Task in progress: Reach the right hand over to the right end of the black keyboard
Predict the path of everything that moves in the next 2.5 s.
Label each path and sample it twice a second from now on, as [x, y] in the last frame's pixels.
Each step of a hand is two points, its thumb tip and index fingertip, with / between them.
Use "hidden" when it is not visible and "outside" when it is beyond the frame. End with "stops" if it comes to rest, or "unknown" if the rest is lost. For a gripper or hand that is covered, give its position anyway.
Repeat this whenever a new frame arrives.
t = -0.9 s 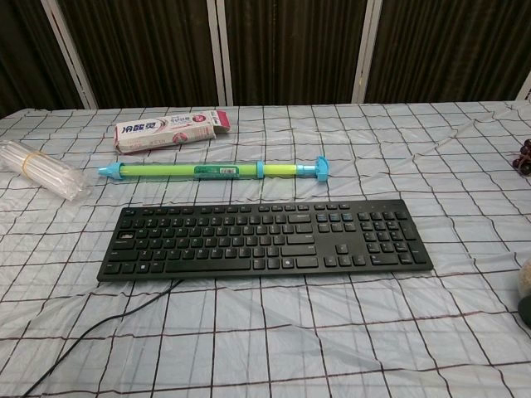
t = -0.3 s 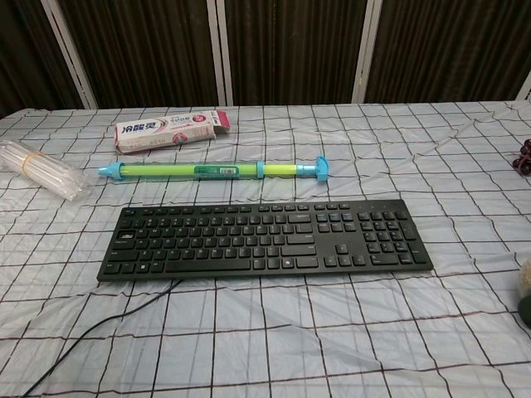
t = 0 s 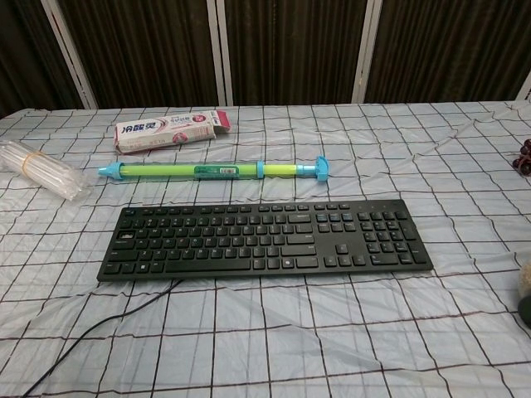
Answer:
right robot hand: outside [529, 228]/[509, 180] [440, 251]/[412, 211] [415, 256]/[391, 219] [404, 261]/[382, 226] [399, 266]/[378, 230]

